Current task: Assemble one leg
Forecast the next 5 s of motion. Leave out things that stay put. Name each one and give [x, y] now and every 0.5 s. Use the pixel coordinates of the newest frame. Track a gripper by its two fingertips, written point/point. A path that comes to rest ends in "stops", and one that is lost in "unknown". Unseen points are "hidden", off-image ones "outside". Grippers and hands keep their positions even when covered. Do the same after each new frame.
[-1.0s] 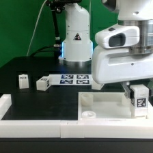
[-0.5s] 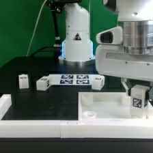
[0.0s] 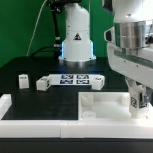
gripper: [136, 95]/[144, 100] [131, 94]/[150, 102] [129, 95]/outside [127, 98]/outside [135, 97]/[148, 96] [134, 97]/[147, 97] [134, 95]/[145, 99] [135, 95]/[144, 101] [128, 93]/[152, 101] [126, 95]/outside [126, 97]/[152, 94]

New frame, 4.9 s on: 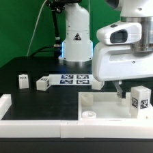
white table leg with tags: [140, 103] [139, 103] [138, 103] [139, 103] [140, 103] [140, 103] [140, 103] [140, 103] [138, 103] [133, 103] [129, 103]
white square tabletop: [115, 108] [114, 108] [114, 108] [115, 108] [115, 108] [115, 108] [115, 108] [115, 108] [113, 108] [109, 107] [106, 107]
gripper: [125, 97]/outside [133, 96]/[146, 95] [132, 95]/[146, 96] [133, 94]/[143, 98] [135, 93]/[143, 99] [132, 90]/outside [125, 95]/outside [122, 98]/[152, 96] [130, 98]/[143, 97] [129, 97]/[143, 98] [119, 95]/[131, 98]

